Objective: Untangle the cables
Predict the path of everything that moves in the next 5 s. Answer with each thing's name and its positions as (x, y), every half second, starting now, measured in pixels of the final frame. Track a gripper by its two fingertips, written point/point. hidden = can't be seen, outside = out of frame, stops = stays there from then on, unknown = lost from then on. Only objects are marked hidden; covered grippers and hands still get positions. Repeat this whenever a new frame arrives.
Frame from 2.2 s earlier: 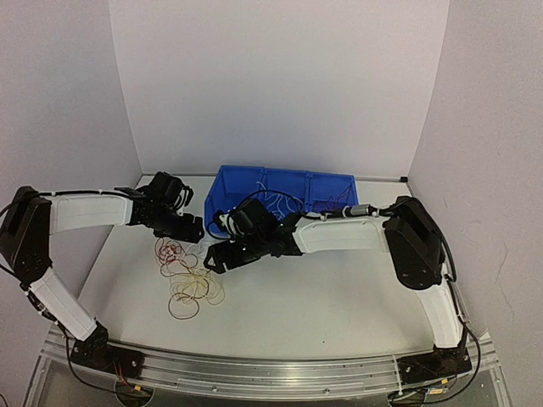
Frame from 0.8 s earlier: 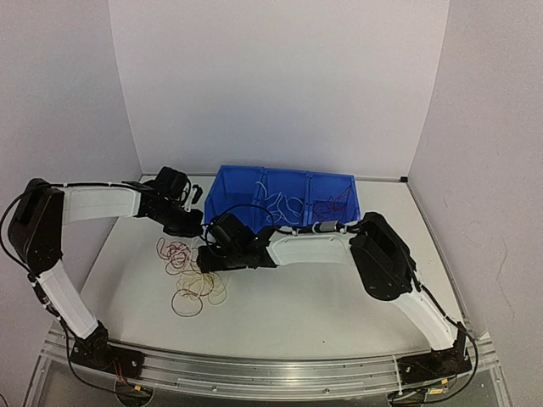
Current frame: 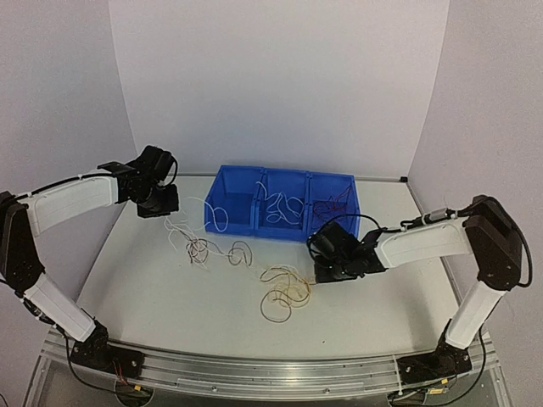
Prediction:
white cable: (198, 226) (190, 225) (157, 221) (220, 214) (257, 249) (258, 274) (259, 273) (264, 249) (272, 213) (279, 181) (283, 192)
white cable: (204, 247) (206, 250) (165, 248) (213, 250) (243, 274) (257, 276) (258, 276) (264, 269) (271, 260) (277, 252) (278, 255)
red cable: (213, 250) (188, 247) (154, 229) (225, 249) (252, 273) (259, 275) (261, 275) (267, 258) (275, 232) (284, 208) (286, 227)
red cable: (283, 295) (329, 296) (382, 292) (363, 290) (340, 286) (345, 283) stops
yellow cable: (288, 285) (324, 284) (375, 284) (359, 280) (346, 279) stops
robot's left gripper: (169, 208)/(169, 208) (162, 203)/(162, 203) (141, 184)/(141, 184) (196, 180)/(196, 180) (252, 219)/(252, 219) (267, 239)/(267, 239) (267, 239)/(270, 239) (267, 241)/(268, 241) (272, 186)/(272, 186) (281, 82)/(281, 82) (284, 200)/(285, 200)
robot's right gripper: (325, 271)/(325, 271) (377, 274)/(377, 274) (422, 274)/(422, 274) (393, 267)/(394, 267) (351, 253)/(372, 253) (285, 251)/(302, 244) (288, 251)/(288, 251) (294, 242)/(294, 242) (299, 189)/(299, 189) (296, 128)/(296, 128) (307, 177)/(307, 177)

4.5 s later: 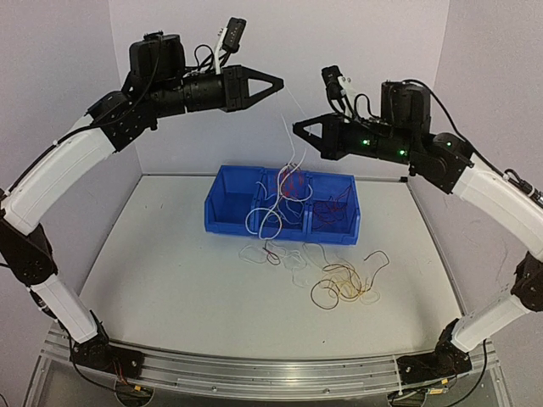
white cable: (279, 180) (283, 191) (286, 202) (290, 214) (312, 205) (336, 179) (368, 153) (447, 144) (375, 165) (354, 155) (322, 150)
white cable: (277, 252) (278, 255) (278, 257) (278, 260) (281, 263) (277, 266) (271, 269) (263, 272) (258, 273) stops
red cable: (283, 207) (286, 225) (288, 244) (291, 262) (282, 272) (269, 280) (261, 285) (252, 291) (259, 292) stops
robot's left gripper: (281, 83)/(281, 83) (284, 195)/(284, 195) (283, 236)/(294, 241) (290, 237)/(298, 240) (282, 248)/(282, 248) (258, 275)/(259, 275) (252, 273)/(252, 274) (240, 284)/(246, 286) (236, 259)/(263, 267) (216, 240)/(247, 245) (205, 252)/(237, 256)
robot's right gripper: (295, 130)/(295, 129) (307, 173)/(307, 173) (308, 158)/(308, 158) (303, 152)/(303, 152) (340, 118)/(340, 118) (405, 71)/(405, 71) (456, 44)/(456, 44) (454, 49)/(454, 49) (422, 49)/(422, 49) (360, 56)/(360, 56) (334, 39)/(334, 39)

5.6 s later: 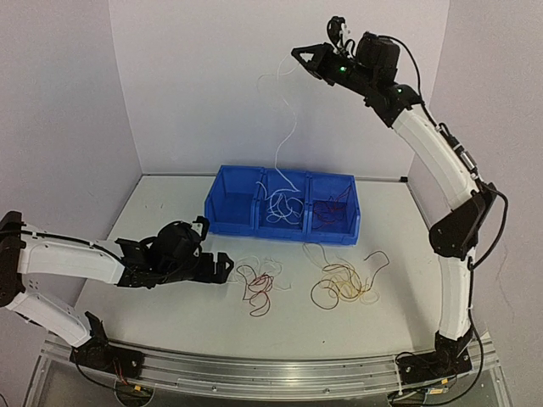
white cable: (282, 144) (284, 165) (284, 188) (285, 193) (284, 205) (284, 208) stops
robot's left gripper: (201, 262)/(232, 265) (201, 261)/(232, 264) (201, 262)/(232, 264) (200, 265)/(231, 267) (199, 268)/(230, 270) (198, 268)/(230, 269) (198, 268)/(229, 269) (206, 266)/(237, 267) (220, 269)/(248, 270) (224, 266)/(249, 265) (232, 263)/(253, 262)
robot's right gripper: (294, 53)/(294, 53) (292, 68)/(292, 68) (290, 137)/(290, 137) (294, 148)/(294, 148) (287, 183)/(287, 183) (283, 189)/(285, 188) (277, 181)/(289, 176) (282, 208)/(303, 202) (253, 293)/(276, 279) (252, 294)/(269, 286) (265, 298)/(265, 298)

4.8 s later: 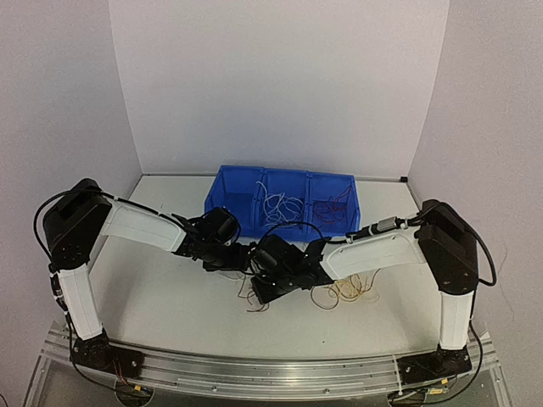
white cable: (253, 272) (254, 273) (258, 274) (264, 275) (271, 277) (274, 276) (276, 272) (263, 259) (219, 250) (170, 245) (198, 211)
red cable: (254, 293) (256, 295) (278, 285) (298, 281) (303, 282) (305, 282) (307, 282) (310, 276) (329, 267) (359, 264) (366, 260)
robot's left gripper: (227, 265)/(249, 264) (233, 262)/(253, 262) (231, 261)/(252, 261) (229, 262)/(251, 263) (225, 260)/(247, 262) (241, 265)/(255, 277) (261, 266)/(264, 270) (247, 258)/(247, 258) (174, 232)/(174, 232) (124, 226)/(124, 226) (171, 182)/(171, 182)
robot's right gripper: (259, 291)/(260, 290) (273, 300)/(273, 300) (293, 286)/(293, 286) (317, 276)/(317, 276) (319, 276)/(319, 276) (316, 280)/(316, 279) (315, 280)/(315, 280) (328, 267)/(328, 267) (412, 220)/(413, 220) (450, 208)/(451, 208) (416, 226)/(416, 226)

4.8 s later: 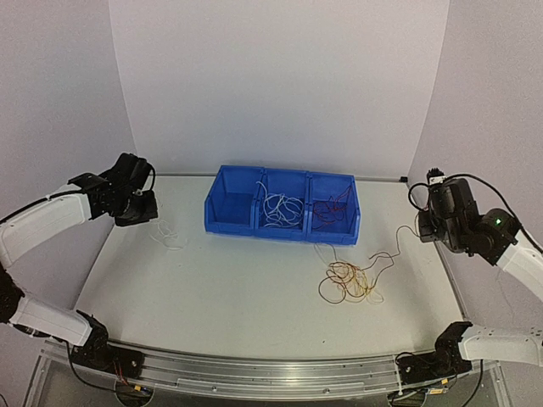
white cable: (165, 235) (232, 193) (280, 189) (284, 194) (286, 198) (285, 204) stops
red cable: (364, 263) (367, 258) (367, 259) (367, 258) (367, 255) (367, 255) (367, 255) (363, 237) (353, 199) (339, 159) (335, 127)
robot's left gripper: (147, 213)/(147, 213) (215, 141)/(215, 141) (267, 118)/(267, 118) (271, 148)/(271, 148) (284, 183)/(284, 183) (278, 199)/(281, 200) (276, 193)/(293, 199) (275, 169)/(305, 178) (237, 174)/(270, 181) (232, 204)/(263, 210) (245, 216)/(274, 222)
robot's right gripper: (431, 215)/(431, 215) (411, 230)/(411, 230) (410, 237)/(410, 237) (406, 233)/(406, 233) (404, 230)/(404, 230) (404, 230)/(404, 230) (403, 231)/(403, 231) (397, 220)/(397, 220) (375, 146)/(375, 146) (355, 82)/(355, 82) (349, 48)/(349, 48)

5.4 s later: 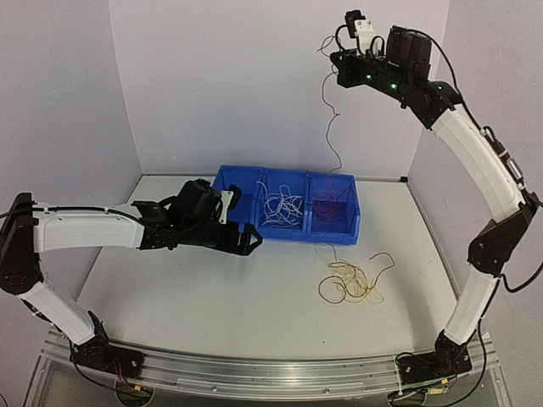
red cable: (330, 145) (329, 162) (333, 192) (331, 207) (329, 213) stops
red cable: (352, 281) (352, 281) (352, 281) (352, 281) (352, 281) (352, 281) (352, 281) (352, 281) (352, 281) (350, 278) (343, 271)
yellow cable: (351, 280) (351, 280) (351, 280) (351, 280) (351, 280) (351, 280) (351, 280) (351, 280) (351, 280) (348, 277) (338, 268)
robot's left gripper: (231, 235)/(260, 240) (211, 231)/(243, 233) (205, 236)/(237, 238) (202, 237)/(235, 239) (202, 237)/(235, 239) (203, 238)/(236, 240) (212, 237)/(244, 238) (254, 266)/(287, 272) (267, 279)/(299, 284) (271, 280)/(303, 285) (286, 275)/(316, 281)
robot's right gripper: (331, 57)/(332, 57) (327, 79)/(327, 79) (341, 153)/(341, 153) (340, 186)/(340, 186) (335, 202)/(335, 202) (327, 202)/(336, 203) (336, 190)/(360, 194) (344, 258)/(365, 262) (341, 275)/(355, 277) (342, 268)/(342, 268) (341, 240)/(341, 240)

